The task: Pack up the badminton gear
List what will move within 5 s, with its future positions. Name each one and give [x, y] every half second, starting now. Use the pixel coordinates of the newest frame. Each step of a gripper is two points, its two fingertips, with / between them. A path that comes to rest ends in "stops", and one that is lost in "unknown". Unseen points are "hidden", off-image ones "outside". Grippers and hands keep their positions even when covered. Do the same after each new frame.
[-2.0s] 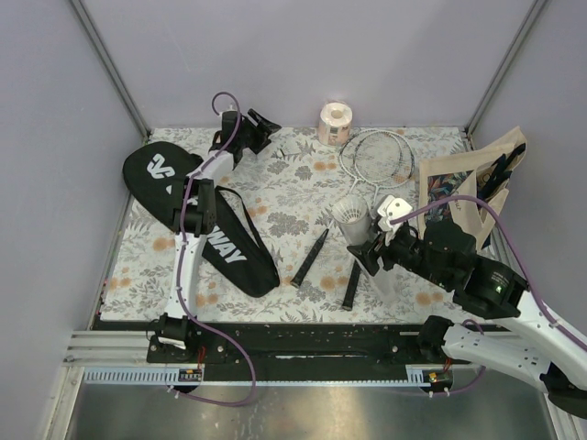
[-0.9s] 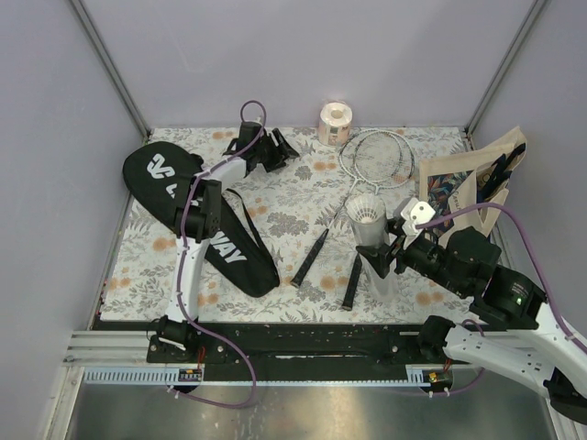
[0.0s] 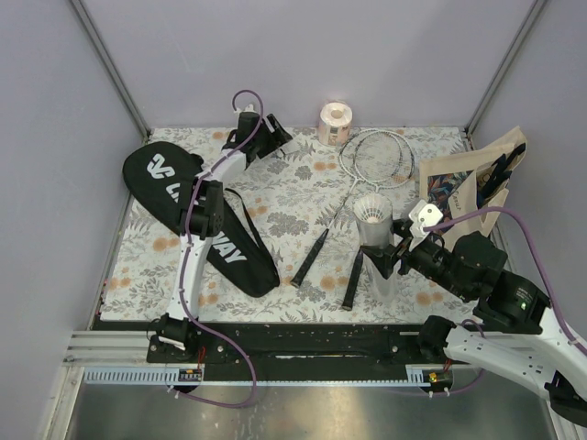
white shuttlecock: [290, 148] [298, 149] [303, 154] [305, 157] [307, 155] [309, 154] [311, 164] [314, 188] [295, 193] hidden hidden
robot's left gripper: [274, 148]/[290, 137] [285, 153]/[296, 145] [297, 163]/[306, 158] [304, 168]/[305, 167] [291, 158]/[304, 153] [294, 149]/[304, 138] [316, 161]/[326, 152] [310, 185]/[322, 182] [292, 181]/[308, 181] [277, 203]/[294, 200] [278, 207]/[292, 204]

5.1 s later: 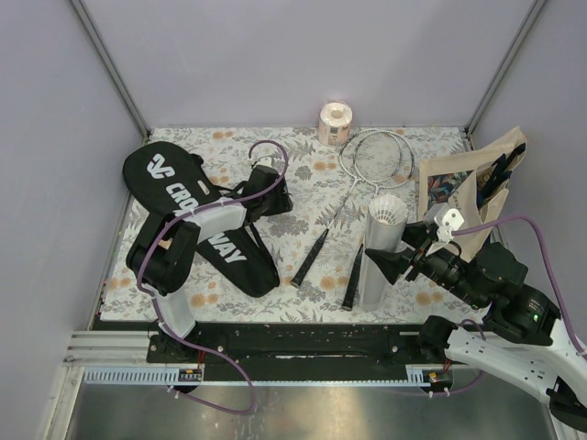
white shuttlecock: hidden hidden hidden [282, 181] [291, 196] [294, 217] [318, 229] [324, 232] [326, 233] [328, 232] [336, 224]
robot's left gripper: [277, 206]/[291, 204] [273, 204]/[284, 204] [278, 204]/[278, 204] [274, 184]/[274, 184] [280, 208]/[280, 208] [281, 227]/[281, 227] [308, 237]/[308, 237] [311, 242]/[318, 239] [312, 243]/[327, 244] [313, 243]/[331, 245] [287, 218]/[310, 222]
robot's right gripper: [365, 248]/[383, 227] [364, 248]/[383, 227] [361, 246]/[379, 225] [352, 235]/[370, 213] [348, 240]/[359, 215] [340, 237]/[353, 213] [340, 240]/[352, 215] [342, 246]/[352, 222] [340, 247]/[350, 222] [339, 249]/[349, 224] [345, 242]/[359, 219]

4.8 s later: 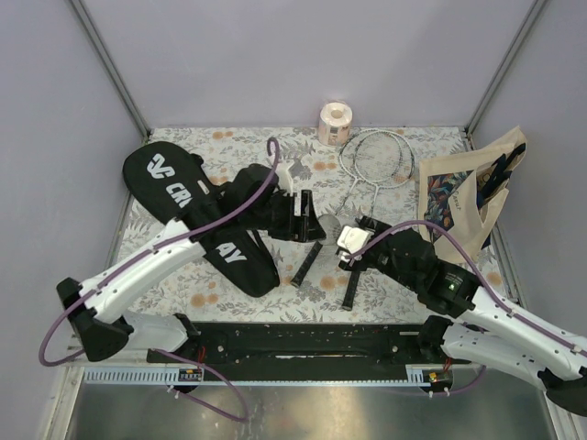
translucent shuttlecock tube: [373, 252] [376, 244] [381, 236] [393, 237] [397, 238] [400, 239] [404, 241] [400, 243] [393, 246] [382, 247] [375, 247]
white shuttlecock: [330, 229] [347, 213] [371, 199] [391, 203] [398, 205] [402, 209] [407, 212] [397, 214] [383, 216] [360, 217] [344, 216]
clear round tube lid: [335, 256] [335, 256] [335, 256] [335, 256] [335, 256] [336, 257] [337, 257] [328, 235] [315, 206] [308, 189] [326, 204]
robot's left gripper: [303, 232]/[325, 234] [270, 210]/[295, 214] [299, 242]/[318, 246] [317, 253]/[329, 254] [323, 257]/[334, 256] [326, 261]/[335, 260] [332, 259]/[332, 259] [327, 253]/[327, 253] [308, 207]/[308, 207] [297, 190]/[297, 190] [319, 205]/[319, 205]
robot's right gripper: [343, 244]/[354, 220] [353, 234]/[372, 214] [361, 226]/[385, 209] [375, 227]/[400, 211] [379, 229]/[404, 213] [385, 230]/[410, 214] [388, 234]/[413, 218] [386, 235]/[411, 218] [377, 239]/[401, 222] [358, 241]/[377, 221] [348, 241]/[366, 220]

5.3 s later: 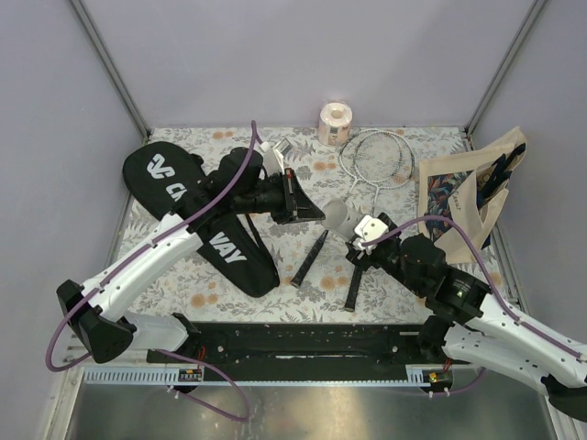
translucent shuttlecock tube: [372, 247] [371, 249] [368, 252] [368, 253] [368, 255] [368, 256] [368, 258] [370, 265] stops
white shuttlecock: [338, 217] [335, 218] [331, 223] [330, 224] [328, 226] [327, 228] [327, 231] [326, 246] [323, 243] stops
clear round tube lid: [334, 214] [328, 216] [325, 220] [323, 221] [321, 224] [320, 226] [319, 228] [317, 242] stops
robot's left gripper: [324, 215]/[324, 215] [314, 215]/[314, 215] [316, 217]/[316, 217] [312, 221]/[312, 221] [310, 225]/[315, 225] [305, 224]/[319, 224] [309, 228]/[323, 228] [313, 240]/[324, 240] [308, 238]/[318, 239] [291, 229]/[306, 236] [293, 219]/[302, 230]
robot's right gripper: [346, 242]/[363, 220] [345, 244]/[361, 222] [342, 249]/[356, 227] [342, 250]/[356, 228] [341, 252]/[355, 230] [340, 254]/[353, 231] [341, 258]/[354, 235] [342, 267]/[352, 243] [336, 266]/[346, 240] [335, 267]/[345, 242] [333, 270]/[342, 244]

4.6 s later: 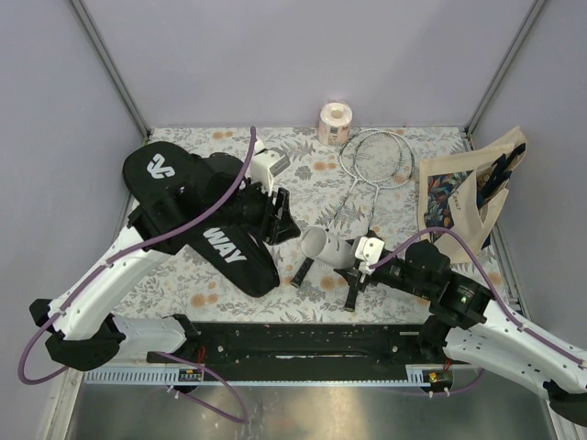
robot's left gripper: [287, 223]/[300, 231] [297, 215]/[305, 226] [305, 221]/[309, 229] [307, 229]/[307, 229] [299, 225]/[299, 225] [304, 233]/[304, 233] [305, 239]/[305, 239] [307, 241]/[307, 241] [304, 243]/[304, 243] [303, 245]/[303, 245] [297, 243]/[305, 247]

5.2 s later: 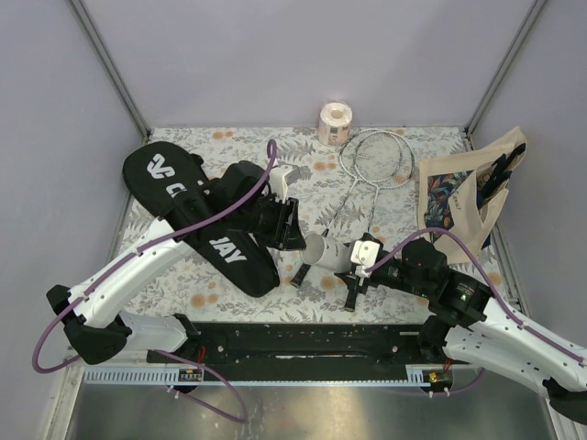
white shuttlecock: [319, 250] [319, 252] [320, 253] [320, 253] [320, 252] [319, 251] [318, 247] [318, 243] [318, 239] stops
clear round tube lid: [311, 248] [311, 250] [311, 251] [312, 251] [311, 250] [310, 248] [309, 243] [310, 239] [310, 235] stops
robot's left gripper: [296, 242]/[305, 245] [301, 236]/[311, 239] [304, 240]/[312, 243] [302, 246]/[310, 248] [302, 236]/[312, 239] [302, 235]/[312, 238] [299, 237]/[309, 240] [302, 236]/[311, 239] [302, 233]/[310, 234] [305, 231]/[312, 231] [308, 228]/[316, 228]

